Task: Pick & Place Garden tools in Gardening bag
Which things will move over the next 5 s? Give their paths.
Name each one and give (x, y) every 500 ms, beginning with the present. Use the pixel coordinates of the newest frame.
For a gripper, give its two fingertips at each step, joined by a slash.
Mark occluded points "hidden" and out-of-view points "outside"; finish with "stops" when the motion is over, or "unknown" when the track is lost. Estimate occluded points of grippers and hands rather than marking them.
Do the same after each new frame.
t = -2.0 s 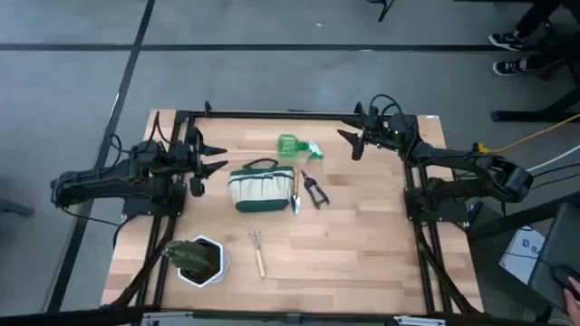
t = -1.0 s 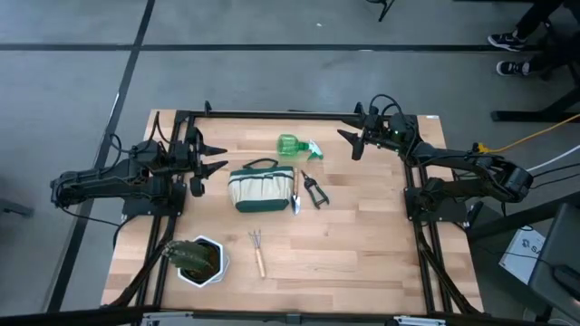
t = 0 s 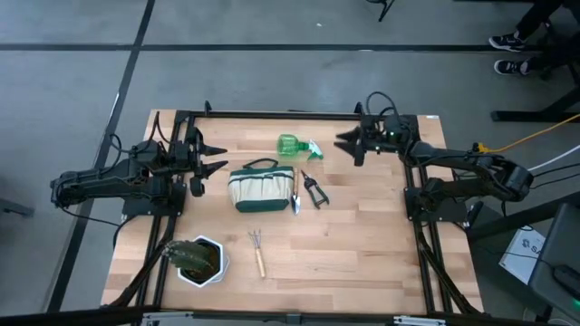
green and cream gardening bag: (261, 188) (261, 188) (261, 188) (261, 188) (261, 189) (261, 190) (261, 191) (261, 188) (260, 184) (259, 177) (258, 170)
robot's left gripper: (228, 152)/(229, 162) (228, 152)/(229, 161) (228, 152)/(229, 162) (232, 151)/(233, 159) (244, 157)/(246, 163) (256, 166)/(258, 171) (257, 178)/(258, 184) (253, 191)/(254, 195) (254, 188)/(254, 188) (255, 173)/(255, 173) (257, 175)/(257, 175)
robot's right gripper: (333, 144)/(335, 137) (311, 166)/(310, 156) (295, 179)/(294, 168) (290, 184)/(289, 174) (289, 196)/(286, 186) (286, 209)/(283, 197) (286, 212)/(283, 200) (286, 207)/(283, 195) (282, 211)/(278, 202) (273, 209)/(271, 204) (269, 195)/(269, 191)

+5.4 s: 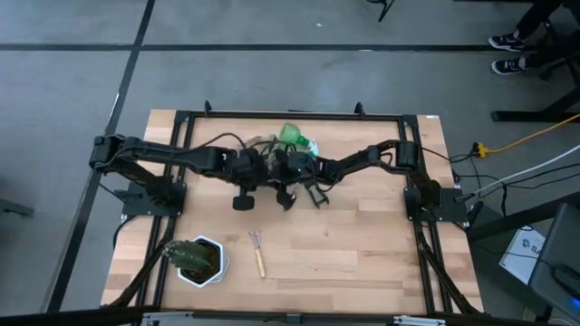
green and cream gardening bag: (256, 164) (250, 172) (250, 177) stops
wooden-handled trowel: (294, 191) (294, 191) (294, 191) (294, 191) (294, 191) (294, 191) (294, 191) (295, 191) (297, 190) (295, 184) (287, 171)
robot's left gripper: (260, 187)/(260, 187) (255, 194)/(255, 195) (258, 192)/(258, 201) (262, 184)/(262, 195) (242, 166)/(244, 176) (233, 164)/(237, 172) stops
robot's right gripper: (261, 180)/(262, 176) (269, 182)/(269, 178) (270, 185)/(270, 181) (279, 188)/(278, 185) (301, 185)/(300, 181) (303, 197)/(301, 192) (296, 192)/(292, 179) (298, 191)/(294, 180) (299, 188)/(298, 184) (304, 182)/(303, 178) (296, 155)/(296, 151)

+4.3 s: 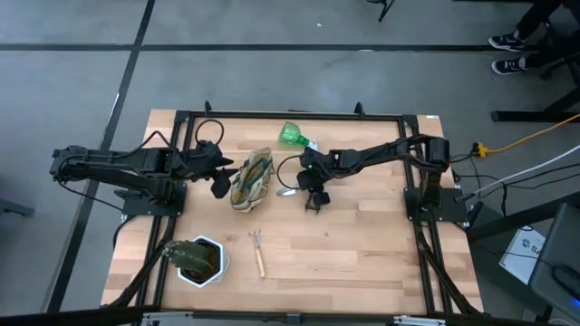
wooden-handled trowel: (298, 189) (290, 176) (283, 163) (276, 150) (274, 143) (273, 142) (272, 148) (271, 152) (271, 156) stops
robot's left gripper: (234, 162)/(238, 170) (234, 163)/(238, 171) (234, 164)/(238, 172) (243, 161)/(246, 169) (259, 152)/(263, 162) (251, 149)/(256, 158) (251, 152)/(256, 160) (256, 161)/(256, 162) stops
robot's right gripper: (303, 188)/(302, 185) (302, 167)/(301, 164) (287, 146)/(286, 143) (280, 145)/(279, 143) (278, 137)/(277, 136) (279, 137)/(278, 134) (275, 146)/(275, 144) (274, 151)/(274, 148) (274, 154)/(274, 152) (274, 156)/(273, 153) (274, 161)/(272, 152)

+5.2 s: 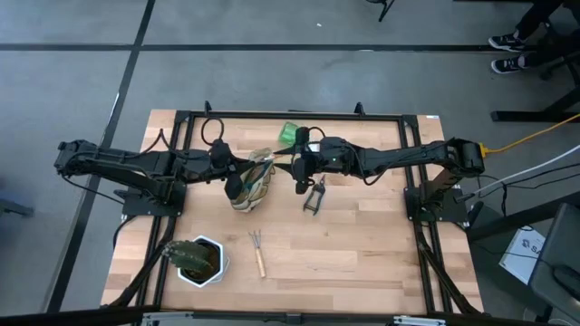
wooden-handled trowel: (269, 158) (255, 160) (240, 165) (241, 176) (241, 179) (241, 186) stops
robot's left gripper: (254, 163)/(255, 163) (234, 166)/(234, 166) (220, 169)/(220, 169) (222, 178)/(222, 178) (225, 180)/(225, 181) (229, 178)/(233, 183) (229, 183)/(232, 189) (229, 173)/(232, 180) (224, 162)/(227, 171) stops
robot's right gripper: (274, 163)/(274, 153) (276, 173)/(276, 162) (280, 177)/(280, 166) (283, 179)/(283, 169) (284, 179)/(284, 169) (284, 179)/(284, 169) (291, 183)/(291, 174) (310, 199)/(308, 190) (322, 213)/(319, 205) (323, 208)/(317, 201) (318, 209)/(314, 204)

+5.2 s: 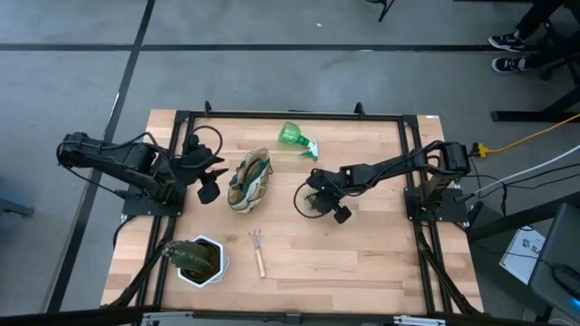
dark green pruning shears: (316, 196) (305, 205) (301, 208) (296, 211) (293, 212) (287, 208) (280, 200) (268, 187) (248, 163) (234, 151) (230, 150)
robot's left gripper: (224, 161)/(228, 169) (225, 165)/(228, 173) (240, 165)/(241, 175) (278, 188)/(276, 199) (288, 201)/(285, 213) (291, 202)/(287, 212) (290, 200)/(289, 204) (277, 179)/(277, 181) (261, 159)/(262, 161) (238, 138)/(238, 139) (236, 139)/(236, 141)
robot's right gripper: (317, 207)/(316, 206) (307, 215)/(306, 214) (290, 210)/(289, 209) (300, 222)/(299, 221) (298, 224)/(297, 222) (288, 216)/(287, 214) (288, 215)/(287, 214) (283, 213)/(278, 204) (290, 225)/(283, 216) (294, 228)/(289, 219) (296, 223)/(292, 213)

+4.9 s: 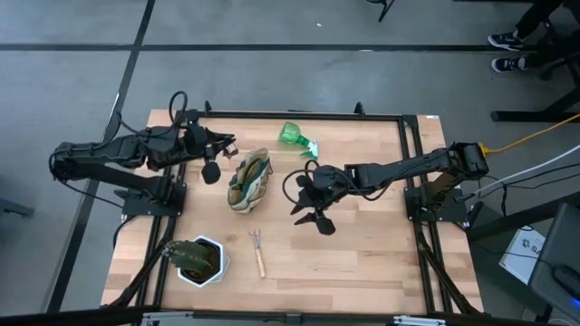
dark green pruning shears: (229, 149) (237, 156) (247, 160) (252, 162) hidden hidden hidden hidden hidden hidden hidden
robot's left gripper: (235, 137)/(235, 139) (241, 146)/(242, 147) (257, 150)/(258, 152) (258, 151)/(259, 152) (258, 154)/(259, 155) (252, 156)/(254, 158) (250, 154)/(254, 158) (250, 159)/(254, 165) (252, 181)/(253, 188) (260, 212)/(258, 220) (267, 225)/(263, 232)

